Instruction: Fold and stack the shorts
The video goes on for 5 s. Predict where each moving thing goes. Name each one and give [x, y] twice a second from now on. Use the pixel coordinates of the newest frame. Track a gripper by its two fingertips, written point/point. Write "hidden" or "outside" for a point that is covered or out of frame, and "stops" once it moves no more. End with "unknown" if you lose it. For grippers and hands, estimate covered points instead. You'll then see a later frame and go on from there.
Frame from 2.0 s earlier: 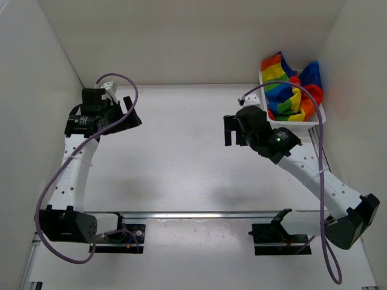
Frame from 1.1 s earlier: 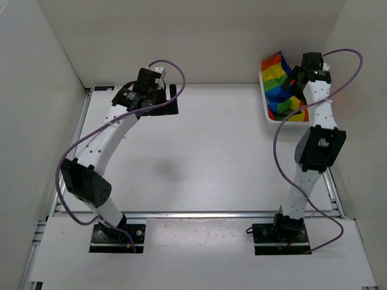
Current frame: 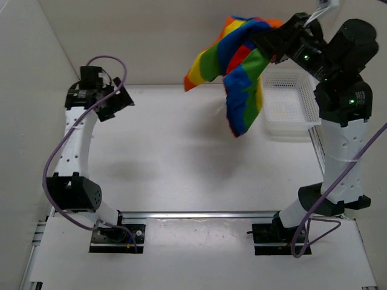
rainbow striped shorts: [236, 66] [192, 131] [187, 143] [188, 139] [177, 81] [173, 117] [177, 134] [177, 134] [177, 134] [175, 131] [164, 111]
robot's left gripper: [115, 115]/[134, 104] [121, 127]/[141, 117] [136, 161]/[154, 151] [150, 152]/[151, 152] [124, 75]/[125, 74] [113, 142]/[129, 128] [116, 132]/[129, 122] [136, 143]/[153, 134] [145, 137]/[146, 137] [141, 128]/[141, 128] [136, 97]/[137, 96]
robot's right gripper: [251, 35]/[251, 35] [220, 113]/[236, 116] [208, 156]/[225, 155] [212, 142]/[212, 142] [231, 57]/[231, 57] [217, 139]/[222, 136] [224, 146]/[237, 146] [222, 166]/[233, 175] [216, 168]/[226, 179] [212, 173]/[214, 174] [214, 119]/[214, 119]

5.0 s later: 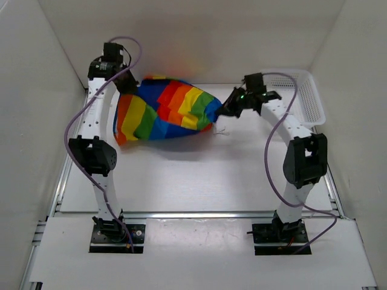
rainbow striped shorts: [163, 110] [184, 120] [181, 137] [181, 136] [180, 121] [185, 110] [191, 141] [191, 141] [191, 141] [190, 140] [190, 138]
robot's left gripper: [135, 91]/[136, 91] [131, 156]/[138, 151] [126, 180]/[139, 168] [138, 190]/[140, 188] [137, 152]/[137, 152] [129, 146]/[130, 145] [119, 150]/[130, 140] [125, 196]/[137, 184] [137, 189]/[137, 189] [136, 183]/[137, 182] [130, 191]/[140, 179]
robot's right gripper: [216, 112]/[216, 112] [235, 138]/[238, 139] [239, 157]/[251, 165] [231, 164]/[240, 171] [228, 138]/[228, 138] [239, 133]/[239, 133] [246, 144]/[254, 147] [238, 172]/[246, 176] [236, 175]/[244, 183] [239, 179]/[239, 180] [240, 175]/[242, 176]

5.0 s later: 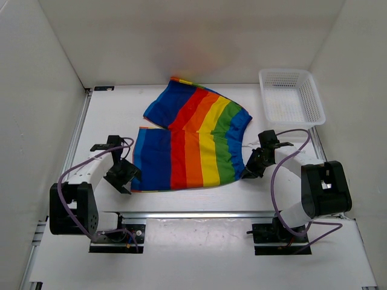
rainbow striped shorts: [190, 138] [189, 138] [189, 136] [189, 126] [189, 139] [185, 143] [189, 134] [195, 123] [201, 121] [201, 121] [197, 126]
robot's left gripper: [130, 193]/[141, 181] [135, 187]/[136, 186] [134, 183]/[135, 182] [125, 155]/[126, 154] [119, 170]/[120, 169] [123, 124]/[124, 123] [148, 95]/[149, 94] [157, 77]/[159, 76] [146, 102]/[162, 93] [142, 129]/[159, 122] [153, 131]/[154, 130]
robot's right gripper: [240, 175]/[242, 177] [238, 173]/[245, 178] [239, 172]/[239, 172] [243, 157]/[243, 157] [250, 173]/[250, 173] [253, 160]/[253, 160] [258, 144]/[258, 144] [258, 129]/[261, 130] [252, 124]/[268, 132] [241, 145]/[255, 155] [239, 147]/[240, 147]

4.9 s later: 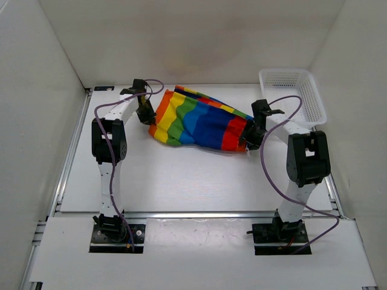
rainbow striped shorts: [201, 121] [187, 138] [186, 160] [186, 161] [186, 161] [186, 161] [186, 161] [186, 158] [193, 151] [188, 157] [187, 159]
robot's left gripper: [154, 125]/[155, 125] [140, 148]/[141, 148] [130, 158]/[140, 152] [135, 141]/[151, 134] [143, 137]/[150, 134] [137, 138]/[153, 131] [152, 132]/[153, 132] [150, 118]/[150, 118] [169, 102]/[172, 101] [149, 120]/[155, 117] [137, 142]/[145, 138]
robot's right gripper: [239, 145]/[247, 149] [236, 156]/[237, 156] [234, 166]/[252, 169] [237, 146]/[251, 147] [237, 147]/[240, 147] [234, 151]/[243, 152] [236, 151]/[241, 151] [242, 150]/[242, 150] [250, 146]/[257, 147] [245, 141]/[255, 143] [244, 147]/[257, 149]

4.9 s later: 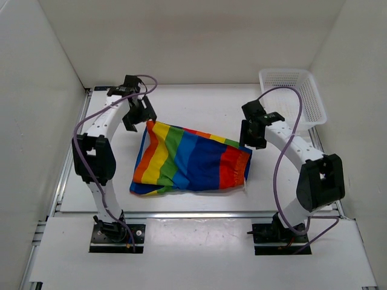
robot's left gripper: [136, 131]/[153, 123] [131, 178]/[147, 168] [140, 176]/[142, 176] [136, 169]/[137, 168] [128, 184]/[146, 172] [133, 166]/[148, 156] [140, 176]/[148, 171] [141, 175]/[147, 172] [140, 173]/[145, 170] stops
robot's right gripper: [244, 146]/[256, 148] [241, 150]/[253, 151] [241, 150]/[254, 151] [241, 151]/[254, 152] [241, 151]/[254, 152] [244, 159]/[260, 165] [244, 174]/[253, 181] [240, 162]/[240, 162] [240, 156]/[254, 161] [234, 171]/[250, 174] [239, 174]/[239, 174]

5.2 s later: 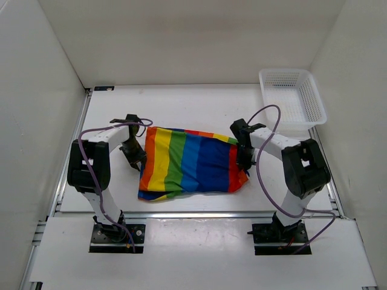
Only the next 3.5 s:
rainbow striped shorts: [189, 163] [200, 151] [193, 149] [179, 145] [178, 142] stops
robot's left gripper: [139, 170]/[144, 167] [145, 158]/[150, 155] [153, 161]/[153, 161] [153, 161]/[154, 160] [149, 158]/[150, 158] [133, 130]/[139, 126] [136, 144]/[137, 143] [118, 137]/[137, 127]
robot's right gripper: [243, 170]/[244, 171] [252, 145]/[254, 145] [234, 135]/[235, 135] [166, 132]/[185, 127] [199, 134]/[207, 133] [176, 137]/[180, 136] [183, 135]/[198, 133] [252, 132]/[274, 136]

